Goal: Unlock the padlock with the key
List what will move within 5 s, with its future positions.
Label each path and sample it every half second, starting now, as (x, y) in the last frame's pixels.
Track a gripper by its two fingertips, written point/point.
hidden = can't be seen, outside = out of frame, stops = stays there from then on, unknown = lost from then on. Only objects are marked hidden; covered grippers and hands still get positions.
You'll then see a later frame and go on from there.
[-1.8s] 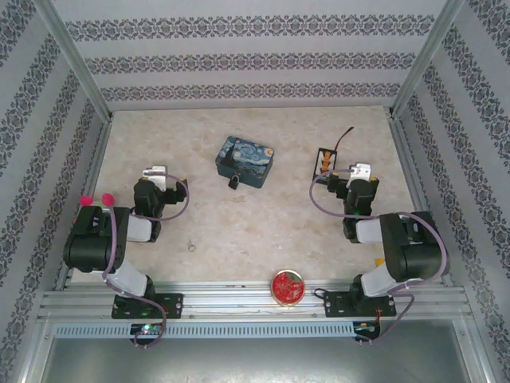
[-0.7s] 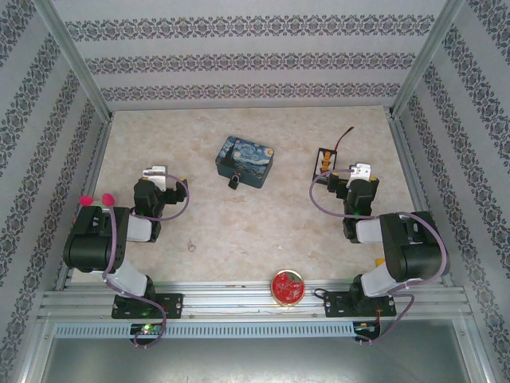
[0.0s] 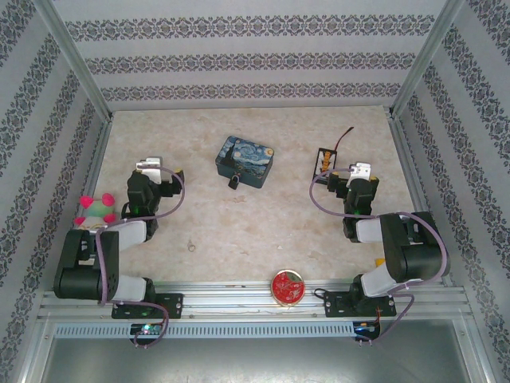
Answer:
blue Starry Night tin box: (245, 161) (245, 161) (245, 161) (245, 161) (245, 161) (245, 161) (245, 161) (241, 168) (237, 174) (230, 175) (226, 172)
small black padlock: (233, 182) (233, 182) (233, 182) (233, 182) (233, 182) (233, 182) (233, 182) (234, 188) (235, 194) stops
robot's left gripper: (149, 169)/(177, 170) (140, 158)/(169, 155) (146, 142)/(171, 133) (166, 142)/(188, 133) (200, 141)/(222, 136) (210, 152)/(227, 148) (213, 159)/(228, 156) (216, 161)/(227, 159) (216, 187)/(228, 184) (206, 185)/(219, 181) (200, 183)/(217, 177)
robot's right gripper: (338, 172)/(366, 176) (350, 145)/(381, 151) (334, 150)/(363, 159) (317, 154)/(344, 166) (298, 158)/(323, 171) (276, 171)/(291, 179) (260, 162)/(272, 168) (257, 158)/(265, 161) (255, 165)/(262, 166) (246, 164)/(255, 166) (242, 159)/(255, 162)

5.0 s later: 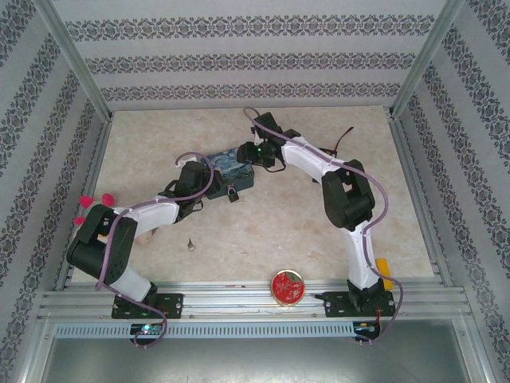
robot's left gripper: (200, 183)/(217, 177) (175, 174)/(199, 162) (144, 179)/(166, 163) (139, 183)/(160, 166) (136, 186)/(156, 168) (137, 187)/(157, 168) (137, 186)/(157, 168) (137, 186)/(157, 168) (137, 185)/(157, 167) (138, 185)/(157, 167) (144, 181)/(163, 164)
robot's right gripper: (242, 159)/(255, 162) (255, 165)/(271, 166) (221, 220)/(236, 215) (198, 245)/(212, 238) (191, 254)/(202, 246) (191, 247)/(201, 239) (189, 248)/(199, 241) (191, 252)/(200, 246) (198, 248)/(199, 247) (207, 241)/(207, 240) (226, 220)/(226, 220)

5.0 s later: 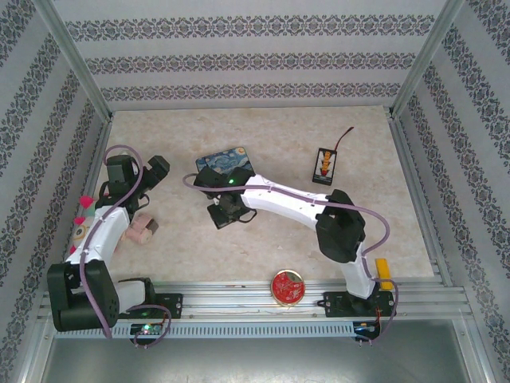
small silver key with ring: hidden hidden (233, 166) (231, 166) (229, 166) (228, 167) (227, 168) (226, 172) (227, 185) (227, 198) (228, 209)
robot's left gripper: (144, 181)/(163, 164) (158, 186)/(176, 173) (205, 182)/(223, 191) (225, 177)/(239, 187) (230, 170)/(242, 182) (231, 168)/(240, 177) (231, 167)/(239, 174) (231, 167)/(234, 169) (229, 169)/(229, 169) (228, 173)/(228, 173) (229, 177)/(229, 177)
robot's right gripper: (226, 220)/(226, 220) (228, 197)/(229, 197) (236, 168)/(236, 168) (233, 165)/(233, 165) (229, 168)/(229, 168) (229, 168)/(229, 168) (227, 169)/(227, 169) (227, 169)/(227, 169) (228, 170)/(228, 170) (236, 173)/(236, 174) (243, 177)/(243, 177)

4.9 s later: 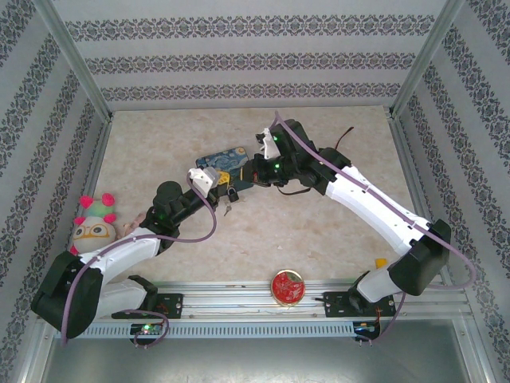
small silver key with ring: (228, 209) hidden hidden hidden (227, 211) (227, 211) (233, 207) (245, 196) (254, 188) stops
robot's left gripper: (229, 176)/(229, 176) (206, 174)/(216, 177) (166, 184)/(192, 176) (162, 186)/(188, 177) (162, 186)/(188, 177) (161, 187)/(188, 178) (166, 181)/(192, 175) (195, 170)/(217, 183) (228, 182)/(242, 210) (242, 176)/(251, 198) (251, 183)/(254, 195)
robot's right gripper: (242, 177)/(242, 177) (250, 187)/(251, 187) (228, 211)/(236, 206) (225, 205)/(234, 199) (224, 207)/(231, 202) (225, 206)/(226, 206) (237, 196)/(237, 196) (256, 185)/(257, 185) (260, 181)/(260, 181) (262, 183)/(263, 183) (260, 185)/(260, 185)

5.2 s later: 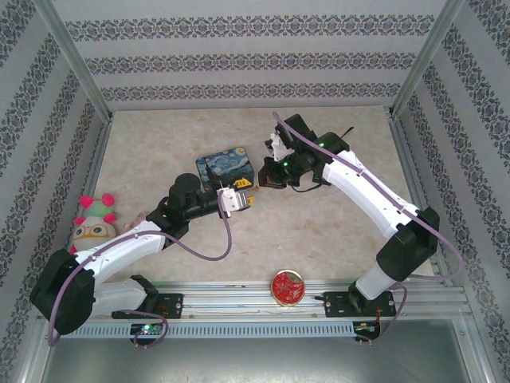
small silver key with ring: (254, 188) (254, 188) (250, 186) (240, 177) (238, 186) (239, 192) (239, 193) (239, 193) stops
robot's left gripper: (251, 185)/(254, 196) (252, 188)/(253, 192) (251, 188)/(251, 188) (237, 172)/(237, 172) (235, 187)/(235, 187) (235, 191)/(235, 191) (236, 192)/(236, 192) (235, 191)/(235, 191) (235, 190)/(235, 190) (225, 178)/(229, 182) (224, 176)/(229, 181)
robot's right gripper: (260, 185)/(260, 185) (260, 185)/(260, 185) (258, 182)/(259, 182) (268, 179)/(279, 179) (252, 178)/(260, 172) (241, 187)/(245, 182) (239, 191)/(241, 188) (239, 192)/(240, 189) (239, 191)/(239, 191) (241, 194)/(241, 193) (240, 188)/(241, 188)

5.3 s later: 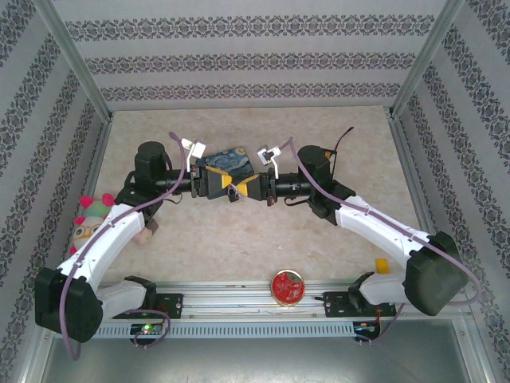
small silver key with ring: (235, 189) (233, 188) (233, 186) (232, 181) (231, 176) (231, 173) (232, 173) (234, 176) (249, 183) (266, 191) (280, 197)
robot's left gripper: (228, 176)/(231, 179) (229, 177)/(231, 180) (231, 178)/(231, 178) (230, 173)/(230, 173) (229, 170)/(229, 170) (228, 168)/(228, 168) (228, 168)/(228, 168) (225, 164)/(227, 165) (202, 156)/(217, 156) (214, 198)/(238, 196) (219, 197)/(243, 192)
robot's right gripper: (238, 188)/(238, 188) (237, 187)/(237, 187) (236, 185)/(236, 185) (236, 184)/(237, 182) (231, 181)/(232, 178) (233, 177)/(233, 176) (236, 175)/(236, 175) (238, 177)/(238, 176) (250, 184)/(251, 184) (269, 196)/(269, 196) (283, 197)/(284, 197)

